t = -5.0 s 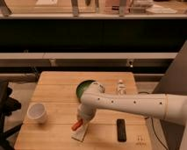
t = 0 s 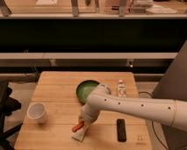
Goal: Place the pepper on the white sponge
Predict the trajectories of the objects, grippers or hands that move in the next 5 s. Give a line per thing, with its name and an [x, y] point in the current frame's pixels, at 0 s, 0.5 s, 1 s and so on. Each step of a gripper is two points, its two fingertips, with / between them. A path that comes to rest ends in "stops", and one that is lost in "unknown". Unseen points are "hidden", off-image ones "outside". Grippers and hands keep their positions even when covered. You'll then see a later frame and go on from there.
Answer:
red pepper: [78, 127] [79, 127] [79, 127] [80, 126] [80, 126] [81, 126] [82, 126] [82, 126] [83, 126] stops
robot's right gripper: [84, 125]/[83, 124] [84, 125]/[83, 124] [85, 125]/[84, 124] [85, 126]/[84, 124] [86, 125]/[85, 124] [87, 125]/[86, 124] [87, 124]/[86, 123] [88, 124]/[87, 123] stops

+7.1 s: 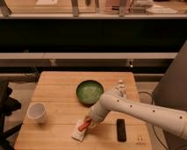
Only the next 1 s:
robot's right gripper: [89, 125]/[88, 123] [88, 125]/[87, 123] [90, 128]/[84, 121]

